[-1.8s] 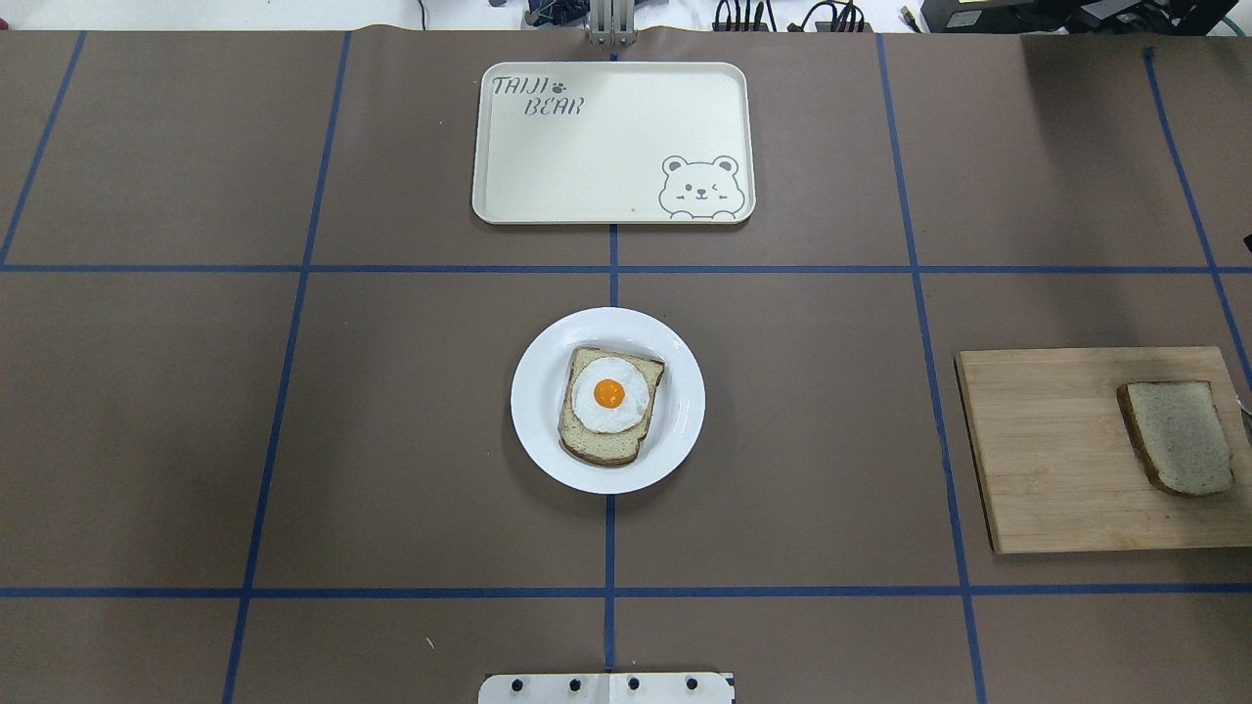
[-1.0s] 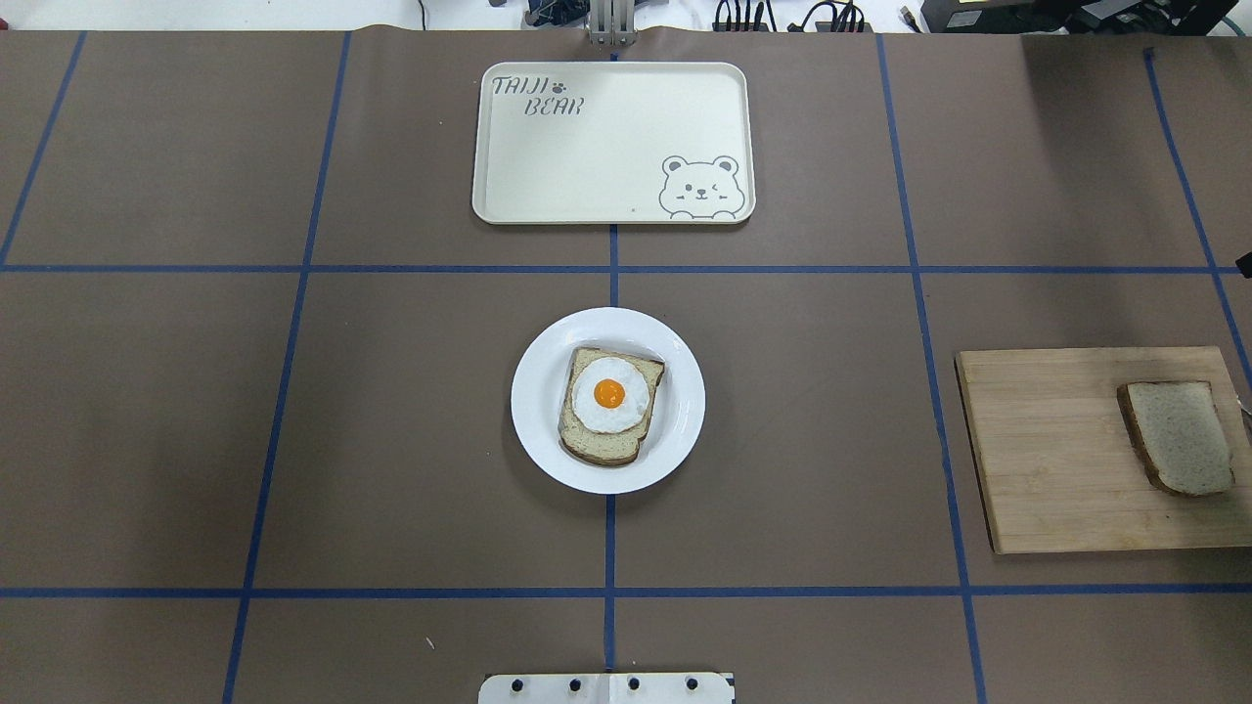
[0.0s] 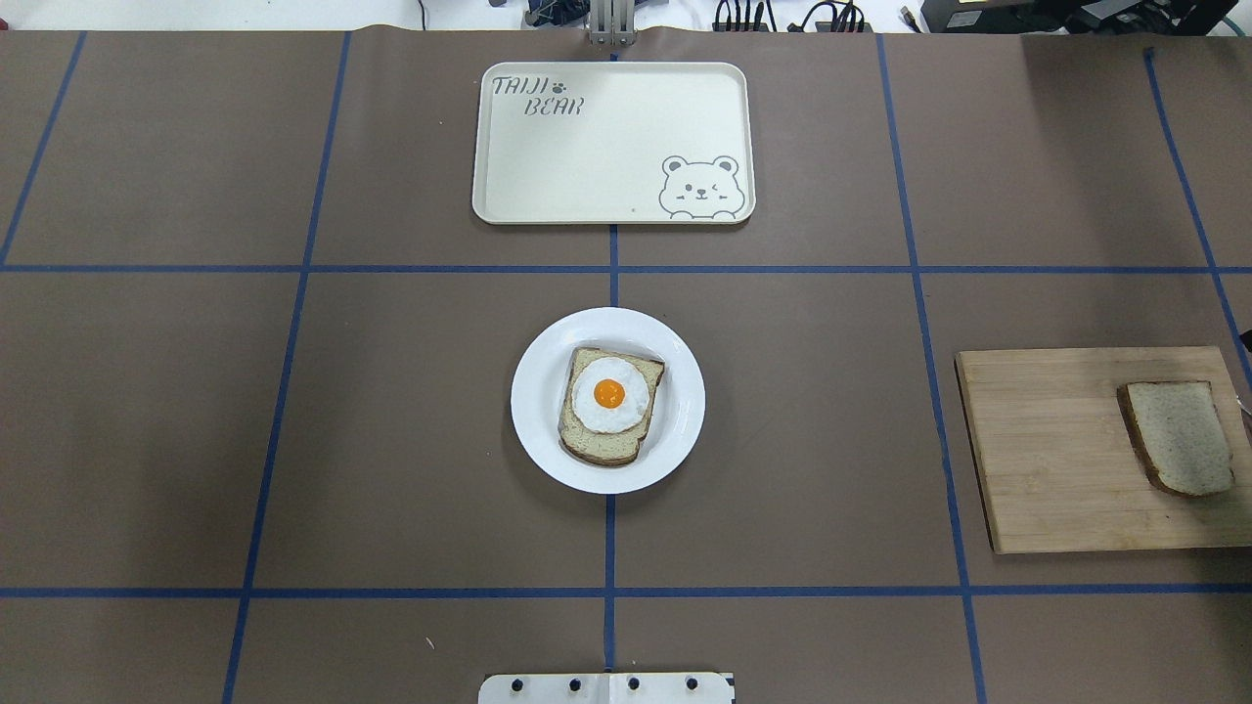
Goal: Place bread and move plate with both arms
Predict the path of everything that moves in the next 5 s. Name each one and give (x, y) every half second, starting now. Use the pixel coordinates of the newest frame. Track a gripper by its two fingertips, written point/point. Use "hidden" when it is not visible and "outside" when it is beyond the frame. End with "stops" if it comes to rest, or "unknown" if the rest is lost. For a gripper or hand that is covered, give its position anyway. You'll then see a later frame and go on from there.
plain bread slice: (1178, 436) (1178, 436) (1178, 436) (1178, 436) (1178, 436) (1178, 436) (1179, 437) (1172, 440) (1135, 422) (1022, 327) (888, 346)
robot's right gripper: (1246, 342)/outside (1206, 378)/outside (1200, 397)/outside (1197, 398)/outside (1191, 403)/(1244, 396) (1195, 407)/(1224, 403) (1202, 411)/(1214, 409) (1199, 410)/(1202, 409) (1178, 394)/(1180, 394) (1067, 299)/(1069, 300) (806, 273)/(809, 274)

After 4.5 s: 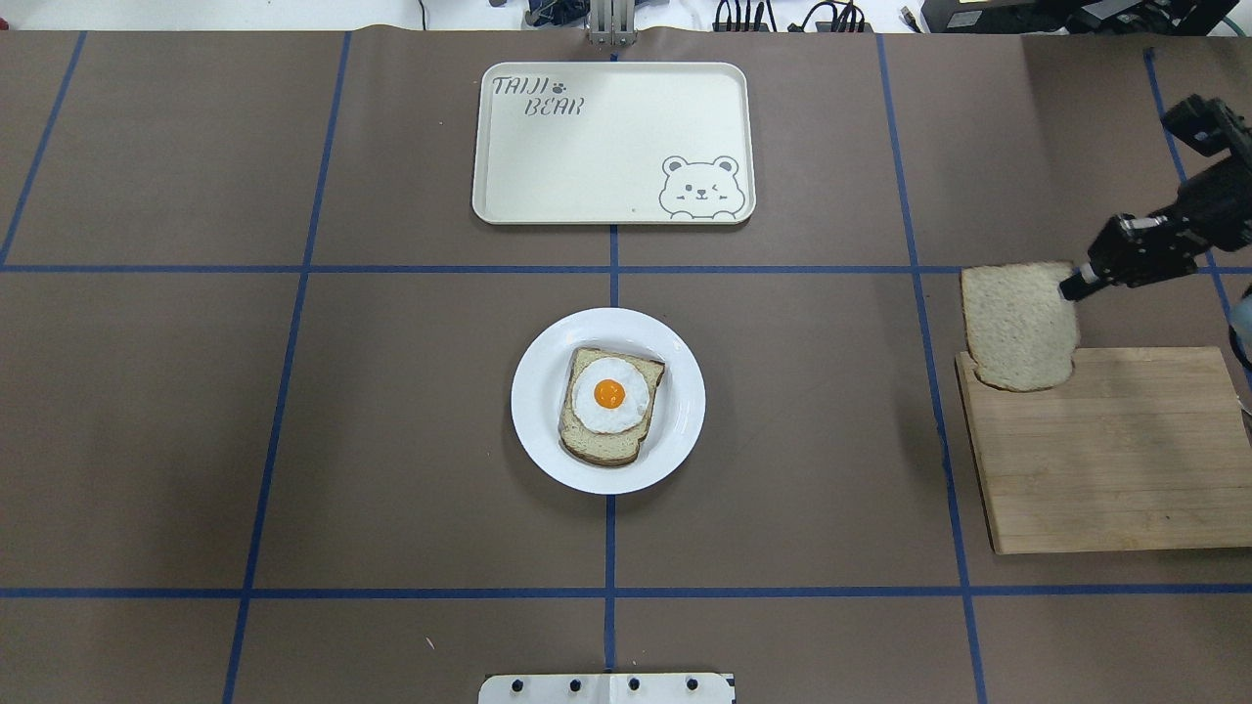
plain bread slice: (1019, 325) (885, 347) (751, 369) (616, 391) (604, 392) (611, 391) stops
robot's left gripper: outside outside outside outside outside outside (78, 254)/(138, 241) (315, 291)/(364, 266) (450, 356)/(494, 331) (500, 386)/(532, 365) (513, 404)/(540, 387)
robot's right gripper: (1062, 297)/(1063, 297) (800, 274)/(802, 275) (661, 335)/(663, 336) (647, 365)/(649, 366) (651, 364)/(653, 365) (637, 353)/(675, 371) (734, 283)/(797, 317) (876, 241)/(939, 258) (949, 230)/(1015, 237) (963, 233)/(1029, 240) (965, 236)/(1032, 242)

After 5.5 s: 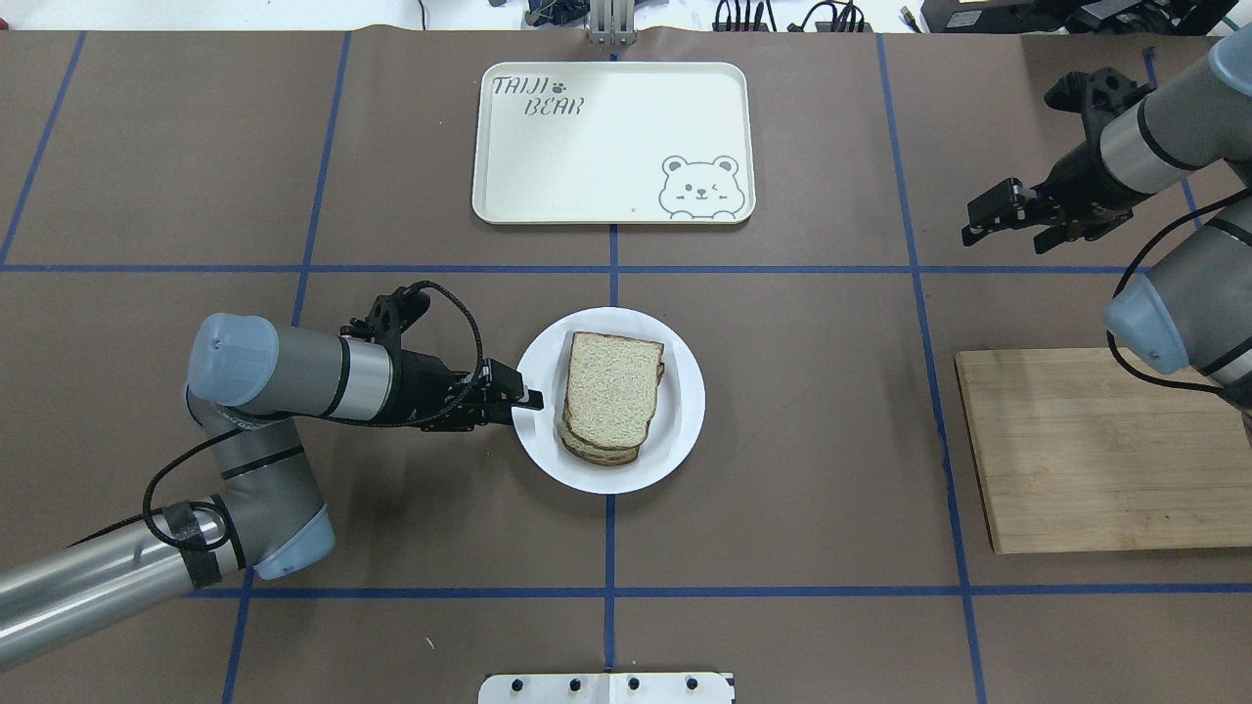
plain bread slice: (614, 391) (614, 391) (614, 391) (616, 391) (619, 380) (622, 339) (620, 215) (614, 159) (608, 110) stops
round white plate: (608, 401) (608, 401) (608, 401) (610, 401) (611, 391) (613, 353) (616, 231) (611, 176) (606, 127) stops
bread slice with fried egg: (610, 405) (610, 405) (610, 405) (612, 405) (613, 395) (615, 357) (618, 236) (614, 182) (610, 133) stops
robot's left gripper: (522, 413)/(546, 398) (533, 417)/(552, 405) (537, 422)/(554, 412) (542, 425)/(557, 417) (550, 415)/(553, 413) (554, 354)/(555, 352) (571, 265)/(573, 263) (586, 194)/(587, 191) (591, 175)/(592, 172) (589, 178)/(590, 175) (568, 204)/(576, 151)
robot's right gripper: (967, 238)/(1033, 245) (969, 240)/(1035, 246) (972, 242)/(1038, 249) (973, 243)/(1039, 249) (973, 242)/(1039, 248) (982, 241)/(1049, 249) (996, 248)/(1063, 256) stops

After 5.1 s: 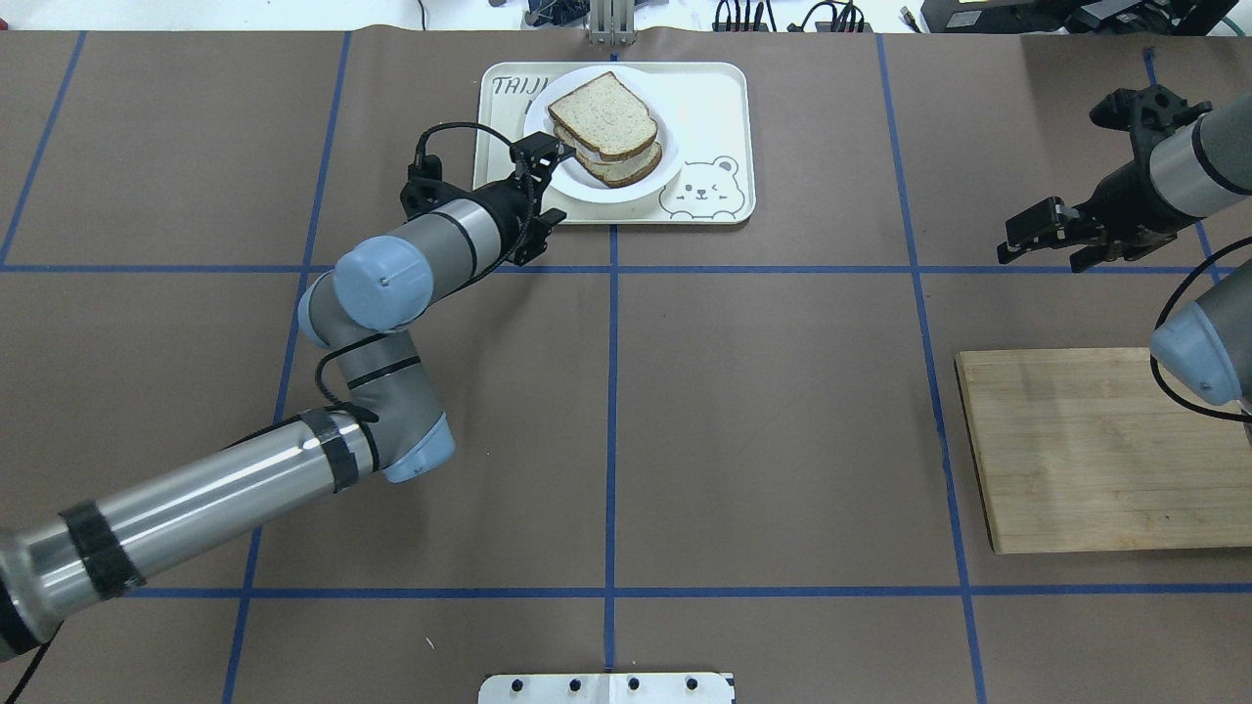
robot's left gripper: (558, 213)/(567, 154) (487, 261)/(495, 195) (309, 298)/(335, 255) (91, 252)/(150, 246) outside outside outside outside outside outside outside
robot's right gripper: (1002, 256)/(1070, 263) (1005, 254)/(1072, 262) (1040, 225)/(1110, 234) (1093, 208)/(1166, 212) (1126, 235)/(1200, 230) (1161, 267)/(1234, 262) (1186, 281)/outside (1186, 280)/outside (1184, 277)/outside (1186, 267)/outside (1189, 269)/outside

